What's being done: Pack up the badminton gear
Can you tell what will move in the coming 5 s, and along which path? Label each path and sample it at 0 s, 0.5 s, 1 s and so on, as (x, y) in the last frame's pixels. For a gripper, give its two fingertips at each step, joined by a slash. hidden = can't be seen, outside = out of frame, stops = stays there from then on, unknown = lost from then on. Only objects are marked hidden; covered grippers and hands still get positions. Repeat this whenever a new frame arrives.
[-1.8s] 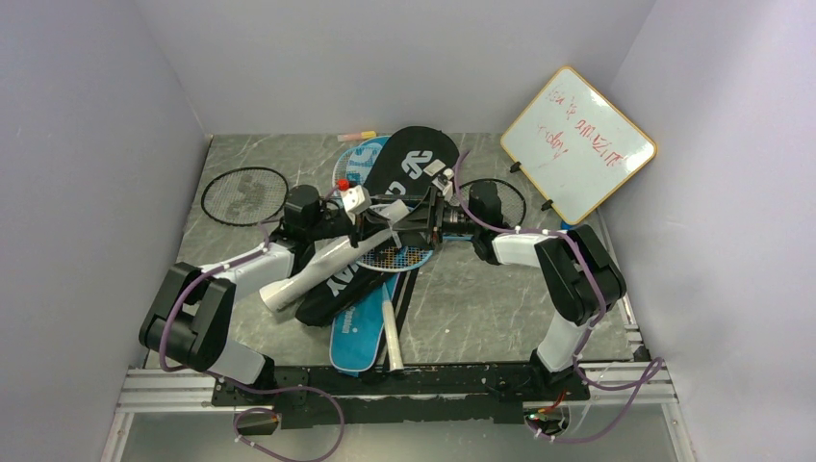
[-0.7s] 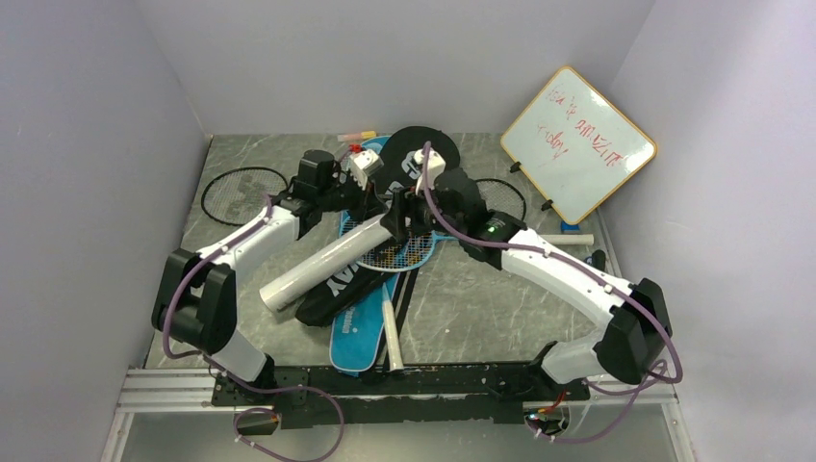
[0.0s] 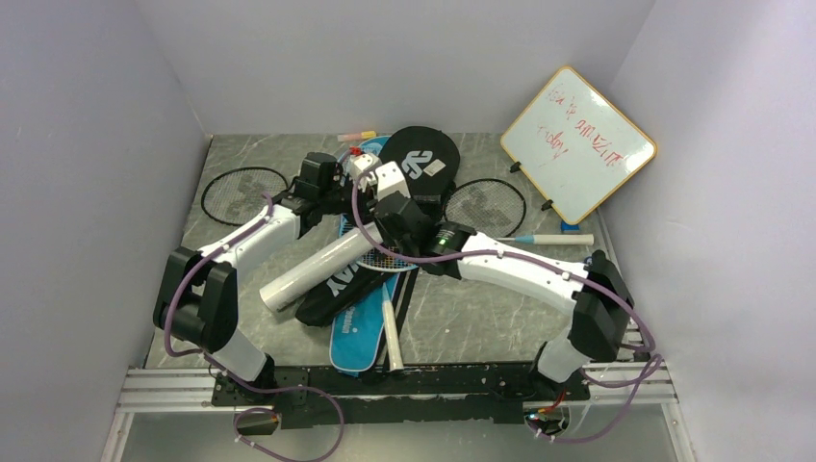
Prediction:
white shuttlecock tube: (335, 255) (335, 255) (335, 255) (335, 255) (335, 255) (335, 255) (343, 245) (350, 236) (356, 232) stops
translucent round tube lid: hidden hidden hidden hidden (439, 201) (444, 208) (437, 203) (429, 201) (420, 202) (411, 216) (401, 237)
robot's left gripper: (385, 216)/(385, 216) (385, 216)/(385, 216) (385, 217)/(385, 217) (378, 205)/(393, 221) (368, 200)/(387, 225) (372, 223)/(389, 246) (376, 226)/(387, 244) (385, 210)/(392, 236) stops
robot's right gripper: (387, 218)/(402, 211) (396, 219)/(406, 215) (400, 217)/(402, 216) (409, 212)/(411, 211) (454, 202)/(456, 202) (455, 209)/(457, 209) (447, 206)/(448, 207) (439, 198)/(439, 198) (424, 207)/(425, 206) stops

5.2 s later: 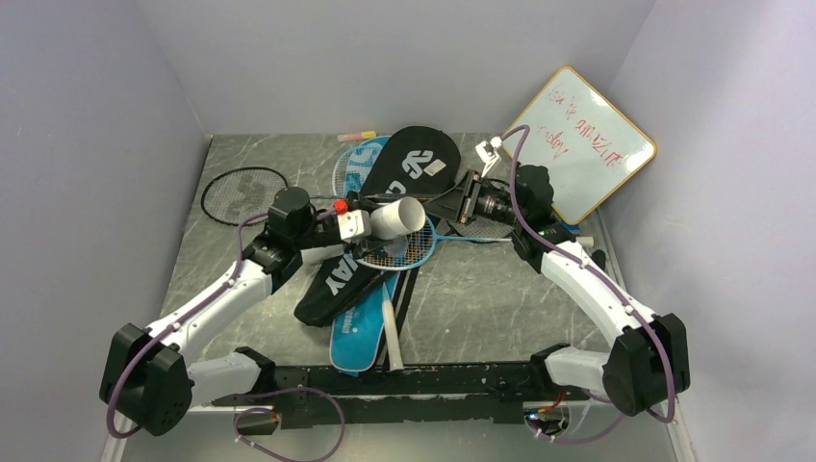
white shuttlecock tube: (360, 234) (337, 226) (319, 219) (315, 217) (314, 217) (314, 217) (315, 218) (318, 219) (322, 220) (326, 221) (329, 222)
robot's left gripper: (388, 211)/(393, 240) (361, 192)/(375, 214) (339, 178)/(358, 198) (331, 177)/(352, 195) (330, 178)/(351, 196) (331, 178)/(351, 196) (332, 178)/(352, 197) (332, 179)/(353, 197) (332, 179)/(353, 197) (334, 179)/(354, 198) (351, 183)/(367, 205)
robot's right gripper: (421, 206)/(424, 206) (419, 220)/(429, 220) (390, 228)/(412, 223) (371, 220)/(400, 212) (377, 221)/(403, 213) (377, 217)/(408, 208) (383, 214)/(414, 207) (385, 216)/(413, 210) (387, 217)/(411, 212) (389, 197)/(414, 192) (400, 171)/(424, 163)

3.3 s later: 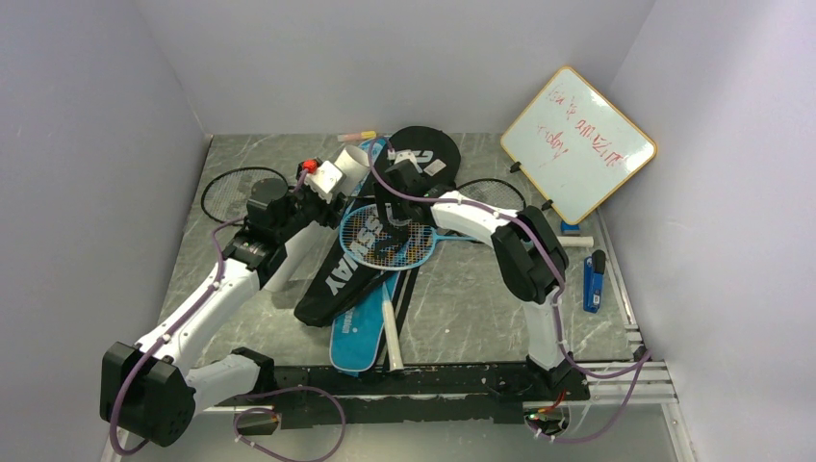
white shuttlecock tube: (316, 218) (320, 219) (324, 220) (328, 221) (331, 222) (335, 224) (339, 225) (343, 226) (346, 227) stops
robot's left gripper: (332, 179)/(353, 197) (332, 179)/(353, 197) (332, 179)/(353, 197) (343, 180)/(361, 201) (363, 189)/(375, 214) (372, 195)/(381, 222) stops
robot's right gripper: (384, 214)/(415, 208) (386, 217)/(412, 212) (389, 216)/(413, 211) (395, 175)/(420, 169) (395, 180)/(416, 168) (388, 190)/(406, 176) (385, 193)/(403, 179) (383, 194)/(403, 179) (381, 194)/(404, 178) (382, 181)/(408, 168) (412, 180)/(415, 178)

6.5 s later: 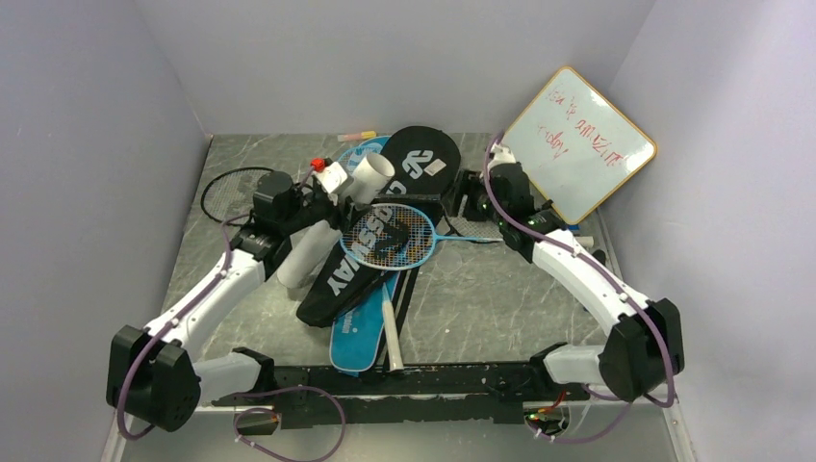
white shuttlecock tube: (333, 222) (359, 217) (385, 212) (414, 241) (443, 256) (451, 251) (449, 247) (440, 246) stops
translucent round tube lid: hidden hidden hidden hidden (496, 165) (506, 139) (496, 142) (464, 178) (457, 189) (453, 195) (449, 198)
robot's left gripper: (356, 184)/(372, 205) (355, 154)/(372, 174) (395, 175)/(401, 205) (428, 211)/(433, 240) (463, 230)/(469, 258) (472, 223)/(479, 251) (469, 220)/(477, 247) (451, 218)/(461, 246) (450, 237)/(458, 265) stops
robot's right gripper: (442, 201)/(465, 203) (456, 245)/(474, 247) (458, 257)/(470, 258) (469, 256)/(470, 256) (511, 175)/(512, 175) (534, 144)/(534, 145) (500, 151)/(500, 151) (478, 179)/(478, 179) (472, 187)/(473, 187) (468, 192)/(468, 192) (465, 193)/(466, 193)

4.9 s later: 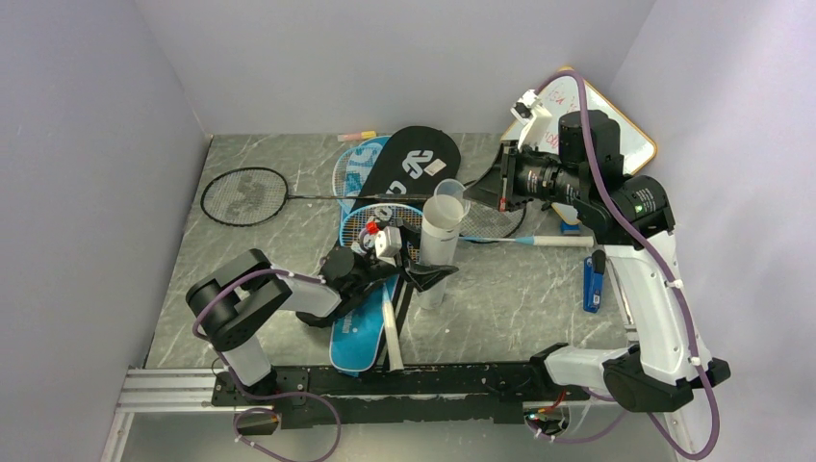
robot's right gripper: (466, 193)/(467, 193) (462, 197)/(464, 196) (458, 200)/(464, 198) (448, 190)/(468, 183) (429, 185)/(454, 175) (423, 192)/(449, 183) (428, 198)/(450, 189) (427, 198)/(445, 193) (429, 199)/(440, 206) (429, 190)/(442, 202) (463, 154)/(467, 153)

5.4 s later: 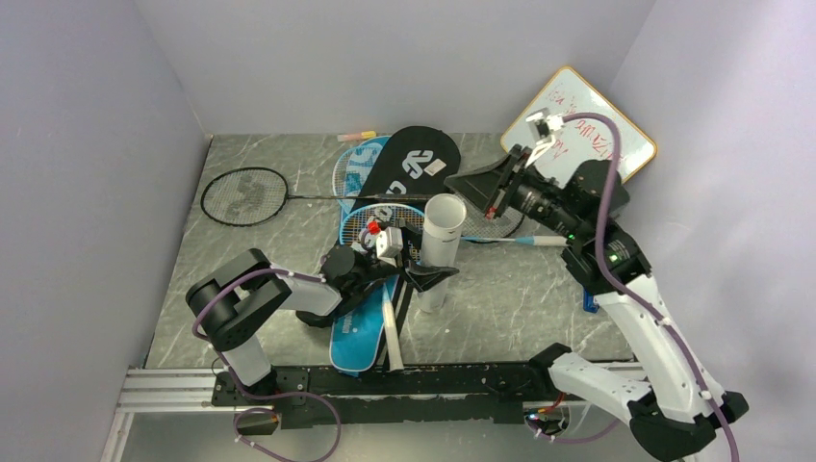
white shuttlecock tube: (440, 251) (440, 251) (440, 251) (441, 251) (439, 240) (401, 179) (277, 178) (266, 243) (257, 266) (234, 274) (221, 276)
translucent round tube lid: (445, 211) (445, 211) (445, 210) (448, 209) (445, 190) (396, 95) (263, 84) (267, 161) hidden hidden hidden
robot's left gripper: (454, 243)/(459, 269) (455, 241)/(461, 271) (456, 235)/(462, 268) (458, 230)/(465, 263) (460, 233)/(466, 261) (424, 144)/(435, 159) (278, 150)/(299, 147) (260, 225)/(284, 220) (249, 245)/(274, 243) (221, 212)/(259, 208) (273, 204)/(304, 202)
robot's right gripper: (448, 178)/(448, 178) (443, 188)/(444, 188) (433, 177)/(433, 177) (433, 174)/(433, 174) (432, 192)/(432, 192) (512, 162)/(513, 162) (457, 211)/(457, 211) (448, 222)/(448, 222) (447, 222)/(448, 222) (441, 226)/(441, 226) (395, 223)/(411, 219)

